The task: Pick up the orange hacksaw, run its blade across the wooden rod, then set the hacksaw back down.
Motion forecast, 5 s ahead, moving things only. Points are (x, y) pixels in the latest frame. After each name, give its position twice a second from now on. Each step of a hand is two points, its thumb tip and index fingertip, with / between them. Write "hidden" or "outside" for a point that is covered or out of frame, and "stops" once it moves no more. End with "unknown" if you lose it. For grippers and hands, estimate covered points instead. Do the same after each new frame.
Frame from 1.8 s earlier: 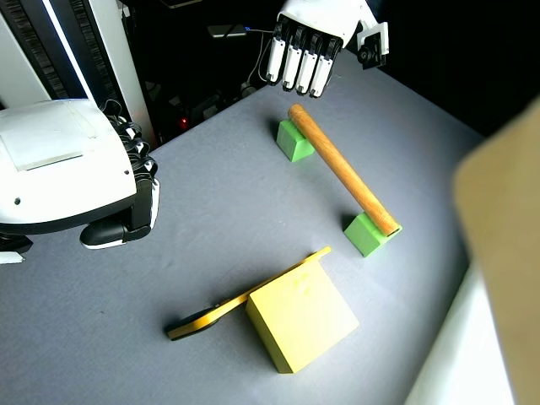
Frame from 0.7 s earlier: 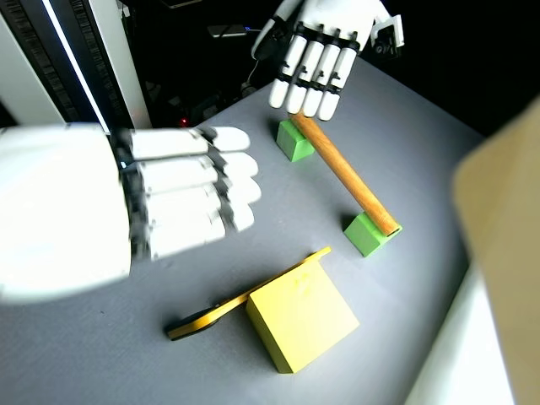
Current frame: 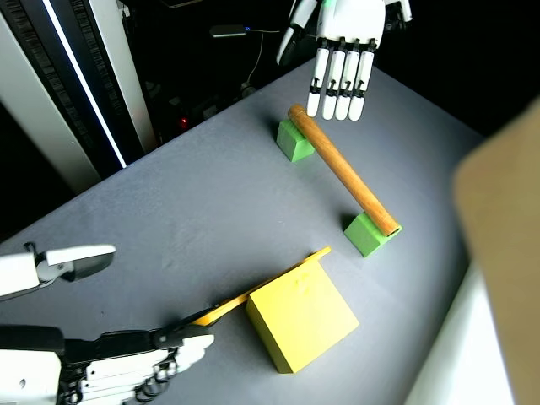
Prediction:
orange hacksaw: (235, 303) (235, 303) (235, 303) (235, 303) (235, 303) (235, 303) (235, 302) (226, 280) (230, 254) (243, 235) (264, 239)
left robot hand: (114, 251)/(213, 338) (127, 296)/(213, 361) (154, 295)/(232, 359) (181, 294)/(251, 356) (203, 281)/(273, 339) (207, 280)/(275, 339) (208, 292)/(273, 337) (206, 288)/(247, 302) (213, 263)/(240, 262) (227, 242)/(246, 235) (245, 244)/(262, 245)
right robot hand: (278, 64)/(311, 116) (273, 61)/(302, 115) (273, 67)/(303, 121) (274, 73)/(305, 127) (273, 73)/(302, 127) stops

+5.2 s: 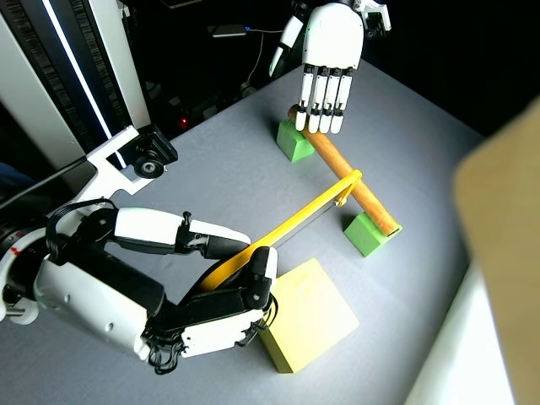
orange hacksaw: (270, 240) (284, 222) (299, 211) (313, 204) (315, 202) (320, 199) (339, 188) (336, 186) (319, 192) (302, 197) (263, 216)
left robot hand: (250, 244)/(265, 248) (265, 225)/(280, 230) (283, 214)/(298, 219) (294, 206)/(308, 211) (296, 203)/(310, 205) (298, 202)/(312, 206) (314, 194)/(327, 196) (311, 194)/(324, 195) (295, 201)/(307, 200) (278, 207)/(291, 205) (240, 221)/(251, 221)
right robot hand: (271, 76)/(300, 130) (273, 78)/(303, 131) (266, 77)/(296, 131) (266, 77)/(296, 131) (266, 77)/(296, 131) (265, 77)/(296, 131) (263, 76)/(294, 131) (261, 76)/(292, 131) (259, 76)/(290, 131) (257, 76)/(288, 131) (261, 74)/(289, 129)

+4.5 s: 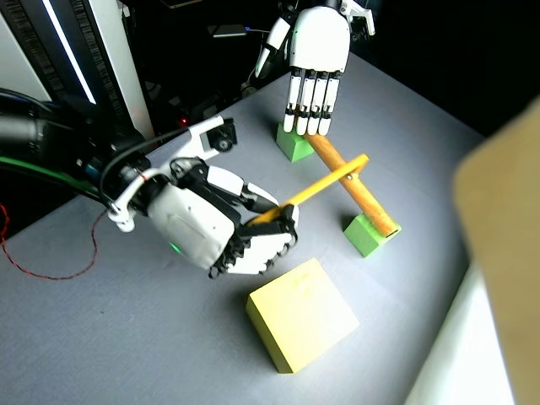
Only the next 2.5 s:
orange hacksaw: (302, 197) (263, 216) (224, 234) (224, 243) (225, 252) (225, 261)
left robot hand: (278, 207)/(291, 205) (240, 221)/(251, 221) (202, 235)/(211, 238) (198, 185)/(228, 208) (194, 136)/(244, 178) (190, 86)/(261, 148)
right robot hand: (257, 76)/(288, 131) (261, 74)/(289, 129) (265, 72)/(289, 127) (257, 64)/(276, 117) (249, 57)/(262, 107) (241, 49)/(249, 97)

